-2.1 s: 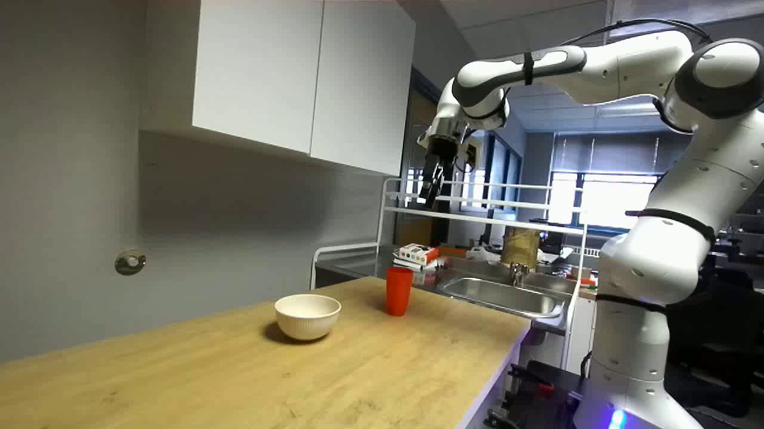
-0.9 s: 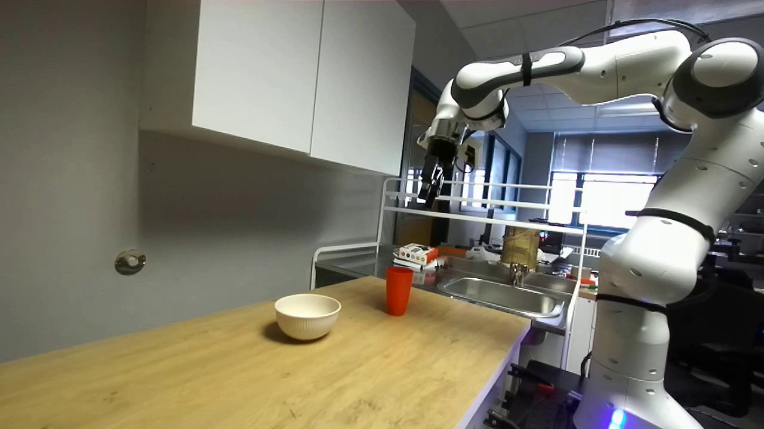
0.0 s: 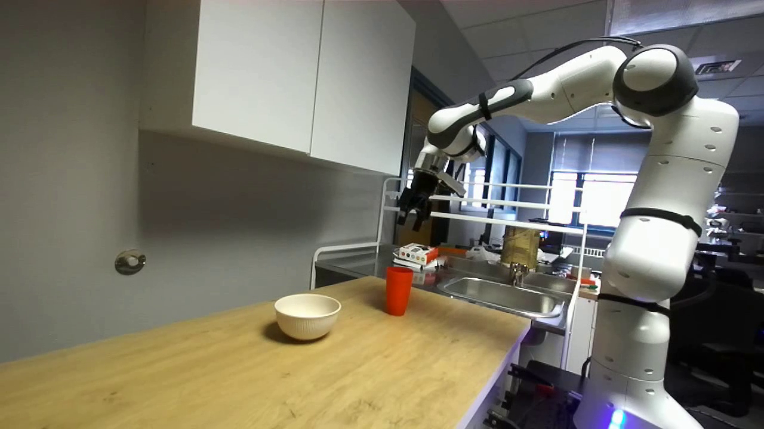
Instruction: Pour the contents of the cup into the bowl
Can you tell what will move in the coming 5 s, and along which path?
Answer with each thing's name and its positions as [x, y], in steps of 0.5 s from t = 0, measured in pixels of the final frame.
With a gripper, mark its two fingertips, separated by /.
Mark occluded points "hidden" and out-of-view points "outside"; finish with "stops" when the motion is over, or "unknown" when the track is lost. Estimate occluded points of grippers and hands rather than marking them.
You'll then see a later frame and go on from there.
red plastic cup: [399, 291] [399, 291] [399, 291] [399, 291] [397, 290] [400, 288] [399, 287] [391, 281] [379, 276] [368, 276] [364, 284]
gripper: [415, 231]/[401, 225] [420, 240]/[403, 235] [422, 252]/[404, 248] [422, 262]/[404, 259] [423, 271]/[404, 270] [420, 279]/[411, 280] [412, 273]/[410, 273] [402, 267]/[401, 267] [390, 252]/[389, 252] [378, 259]/[377, 259] [373, 265]/[372, 265]

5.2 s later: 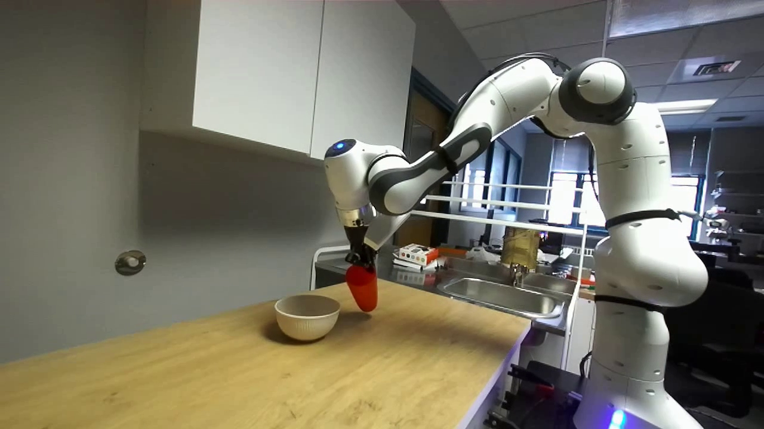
red plastic cup: [363, 287] [343, 269] [330, 261] [319, 257] [302, 242] [301, 238] [314, 245] [319, 258] [315, 268] [310, 261] [306, 252]
gripper: [371, 267]/[370, 268] [351, 250]/[350, 251] [337, 239]/[336, 240] [329, 244]/[329, 245] [310, 226]/[309, 227] [307, 218]/[306, 219] [322, 231]/[322, 232] [329, 243]/[328, 244] [328, 255]/[328, 256] [321, 245]/[321, 246] [319, 236]/[319, 237]

